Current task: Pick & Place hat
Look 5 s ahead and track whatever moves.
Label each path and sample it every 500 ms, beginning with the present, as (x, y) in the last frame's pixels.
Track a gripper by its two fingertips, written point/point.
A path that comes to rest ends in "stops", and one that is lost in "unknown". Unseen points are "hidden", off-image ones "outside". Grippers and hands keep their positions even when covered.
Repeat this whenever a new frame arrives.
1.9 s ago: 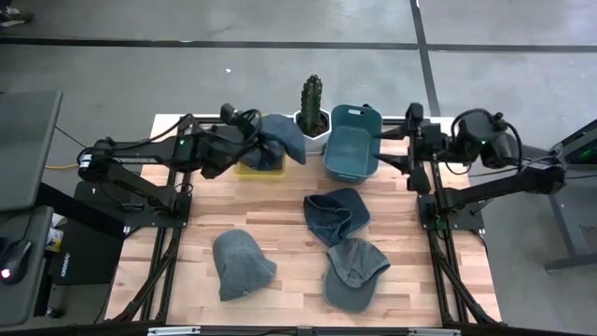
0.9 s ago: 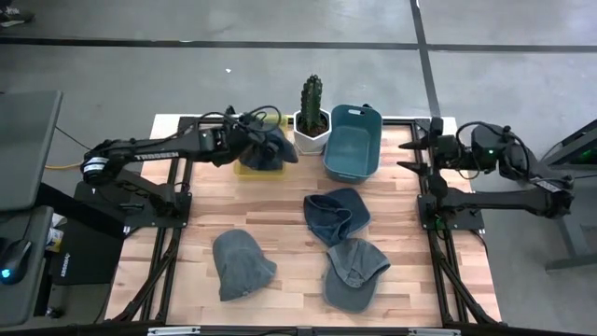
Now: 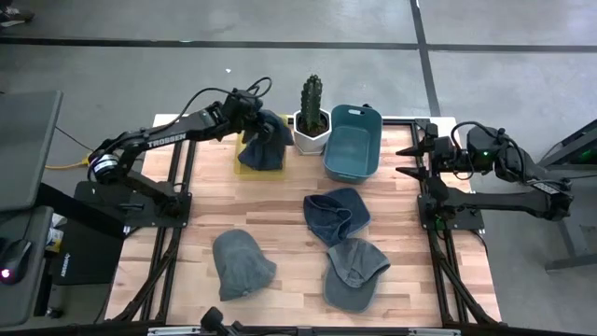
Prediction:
robot's left gripper: (264, 113)/(264, 113) (264, 109)/(264, 109) (260, 110)/(260, 110) (256, 124)/(256, 124) (252, 117)/(252, 117) (256, 124)/(256, 124) (259, 132)/(261, 134) (252, 120)/(260, 131) (258, 118)/(265, 124) (267, 117)/(274, 123) (269, 122)/(275, 128)
robot's right gripper: (395, 169)/(395, 155) (395, 168)/(395, 155) (395, 168)/(395, 155) (395, 168)/(395, 155) (390, 170)/(390, 157) (389, 170)/(389, 157) (389, 170)/(389, 157) (389, 172)/(388, 158) (383, 175)/(382, 161) stops

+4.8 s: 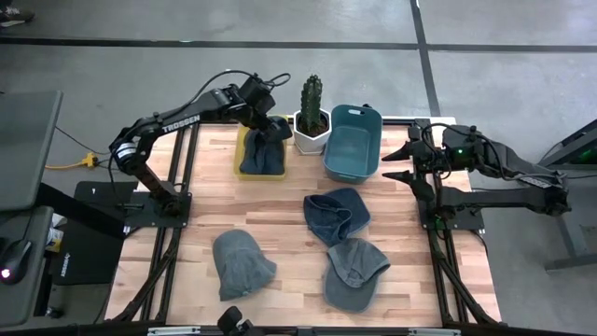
robot's left gripper: (269, 121)/(276, 127) (265, 119)/(272, 126) (269, 118)/(273, 128) (267, 114)/(271, 124) (271, 116)/(276, 128) (270, 118)/(276, 131) (266, 127)/(267, 129) (265, 133)/(265, 134) (262, 126)/(262, 126) (260, 118)/(260, 118) (261, 117)/(261, 117)

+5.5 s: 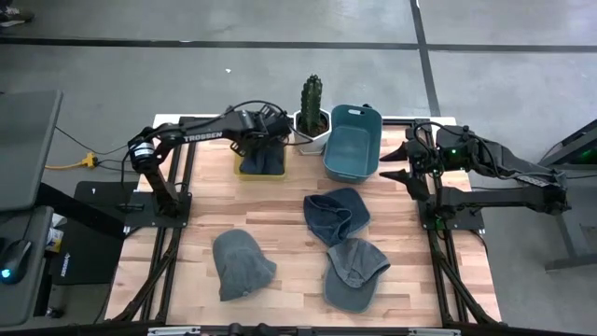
robot's left gripper: (255, 125)/(255, 125) (258, 134)/(257, 135) (255, 137)/(251, 144) (256, 130)/(252, 145) (255, 129)/(254, 144) (265, 126)/(268, 137) (277, 131)/(277, 132) (274, 122)/(274, 122) (259, 108)/(259, 108) (258, 116)/(258, 116) (255, 127)/(255, 127)

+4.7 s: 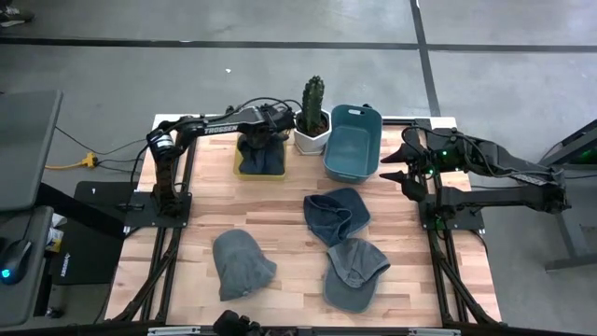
robot's left gripper: (254, 123)/(254, 123) (256, 125)/(256, 125) (252, 117)/(252, 117) (264, 118)/(264, 118) (280, 158)/(280, 158) (294, 200)/(294, 200) (302, 218)/(302, 218) (303, 225)/(303, 225) (307, 227)/(307, 227) (313, 228)/(313, 228) (313, 229)/(313, 229)
robot's right gripper: (380, 176)/(380, 163) (379, 176)/(380, 163) (379, 176)/(380, 163) (378, 174)/(379, 162) (379, 177)/(380, 165) (386, 187)/(389, 179) (378, 215)/(379, 208) (380, 245)/(376, 234) (372, 241)/(369, 228) (365, 231)/(362, 220) (357, 230)/(355, 219)

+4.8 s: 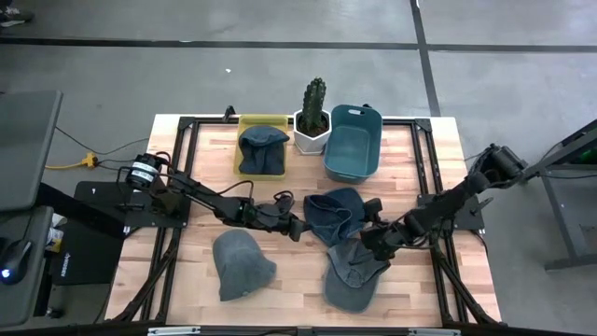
dark blue baseball cap: (335, 216) (333, 216) (332, 216) (332, 220) (330, 221) (323, 216) (320, 207) (315, 198) (305, 192) (297, 188) (292, 186)
robot's left gripper: (313, 227)/(313, 227) (313, 229)/(313, 229) (312, 232)/(312, 232) (300, 228)/(300, 228) (282, 213)/(282, 213) (276, 212)/(276, 212) (271, 203)/(271, 203) (273, 196)/(273, 207) (276, 191)/(277, 210) (279, 185)/(281, 204) (280, 183)/(282, 202)
robot's right gripper: (360, 233)/(357, 221) (356, 226)/(354, 216) (354, 225)/(354, 224) (353, 230)/(353, 229) (346, 230)/(346, 230) (342, 222)/(342, 222) (341, 214)/(341, 214) (338, 204)/(338, 203) (329, 197)/(329, 197) (318, 196)/(318, 196) (314, 194)/(314, 194)

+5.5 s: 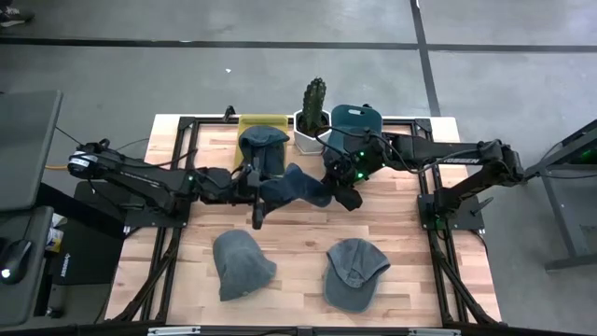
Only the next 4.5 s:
dark blue baseball cap: (294, 188) (295, 187) (295, 187) (295, 183) (286, 165) (263, 141) (246, 121) (244, 121) (247, 121) (253, 130)
robot's left gripper: (289, 182)/(291, 201) (290, 190)/(290, 192) (290, 192)/(290, 192) (289, 190)/(289, 190) (284, 168)/(284, 168) (257, 133)/(257, 133) (244, 104)/(244, 104) (245, 97)/(245, 97) (245, 100)/(245, 100) (251, 108)/(251, 108)
robot's right gripper: (314, 194)/(314, 194) (314, 194)/(314, 194) (314, 195)/(314, 193) (321, 195)/(319, 185) (354, 172)/(355, 161) (367, 169)/(370, 157) (367, 164)/(371, 153) (372, 165)/(375, 153) stops

